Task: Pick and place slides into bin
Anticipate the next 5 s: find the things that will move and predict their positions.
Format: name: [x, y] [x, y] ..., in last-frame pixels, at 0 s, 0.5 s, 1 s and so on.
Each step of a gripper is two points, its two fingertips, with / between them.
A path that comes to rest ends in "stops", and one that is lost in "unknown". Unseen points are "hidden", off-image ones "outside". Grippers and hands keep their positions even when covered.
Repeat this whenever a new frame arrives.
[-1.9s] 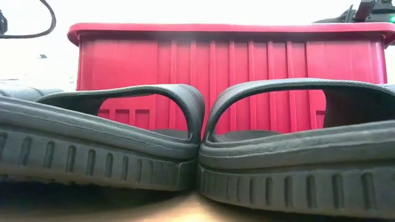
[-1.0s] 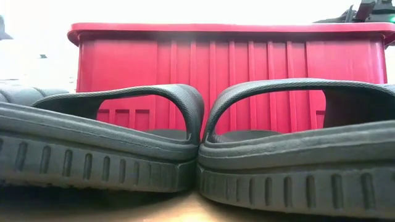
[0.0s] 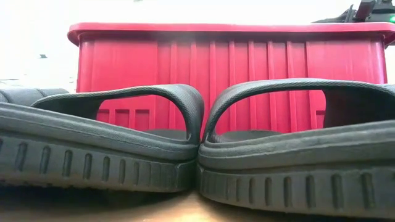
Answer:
left gripper: outside [148, 46]/[157, 46] [154, 62]/[164, 62] [154, 72]/[164, 72] [153, 78]/[163, 78] [150, 82]/[162, 82] [148, 86]/[160, 86] [145, 89]/[160, 89] [143, 92]/[160, 92] stops

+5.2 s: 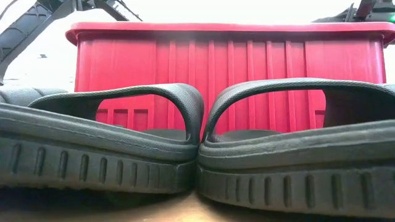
red plastic bin: [230, 86] [230, 86] [227, 85] [225, 84] [221, 82] [216, 81] [214, 83] stops
black slide sandal: [96, 144] [96, 144] [95, 146] [95, 147] [94, 149] stops
grey ribbed slide sandal: [37, 114] [37, 114] [38, 119] [38, 120] [39, 122] [41, 126] stops
left gripper: [139, 93]/[160, 93] [136, 93]/[158, 93] [131, 90]/[152, 90] [128, 88]/[149, 88] [124, 84]/[146, 84] [120, 81]/[142, 81] [120, 84]/[142, 84] [121, 86]/[143, 86] [123, 86]/[144, 86] [123, 86]/[145, 86] [127, 85]/[149, 85]

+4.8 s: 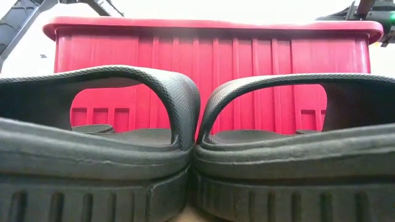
left gripper: [123, 86]/[145, 86] [133, 83]/[154, 83] [144, 75]/[166, 75] [154, 69]/[176, 69] [153, 75]/[174, 75] [151, 80]/[173, 80] [146, 83]/[168, 83] [133, 89]/[154, 89] [130, 89]/[151, 89] [133, 86]/[154, 86] [133, 27]/[152, 22]

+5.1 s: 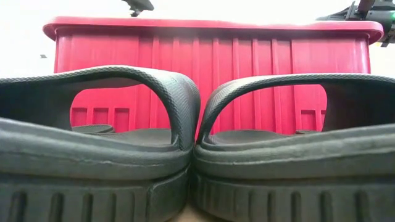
dark grey slide sandal: hidden hidden hidden hidden hidden hidden hidden [45, 8] [132, 9] hidden hidden
left gripper: [133, 15]/[152, 9] outside outside outside outside outside outside outside outside [142, 43]/[151, 43] [151, 68]/[162, 68]

